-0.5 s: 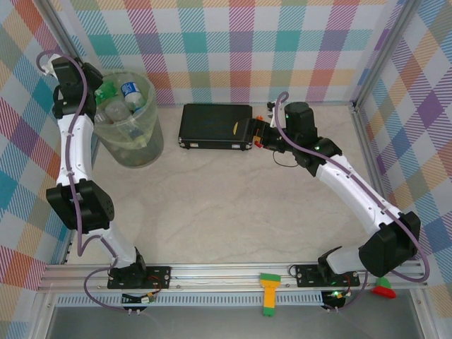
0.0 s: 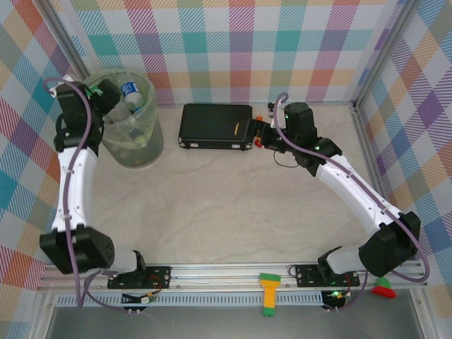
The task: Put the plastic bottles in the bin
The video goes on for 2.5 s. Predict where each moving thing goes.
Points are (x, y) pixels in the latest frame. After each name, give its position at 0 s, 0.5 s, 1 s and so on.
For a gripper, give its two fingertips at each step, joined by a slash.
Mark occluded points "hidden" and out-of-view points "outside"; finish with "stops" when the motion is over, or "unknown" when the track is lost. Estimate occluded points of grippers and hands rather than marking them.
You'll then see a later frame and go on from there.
robot's left gripper: (88, 106)/(109, 87) (127, 146)/(153, 135) (126, 173)/(152, 163) (134, 168)/(158, 163) (140, 170)/(164, 167) (142, 170)/(166, 167)
robot's right gripper: (237, 130)/(255, 135) (246, 134)/(267, 137) (273, 162)/(298, 159) (299, 170)/(324, 170) (298, 164)/(322, 163) (296, 163)/(319, 162)

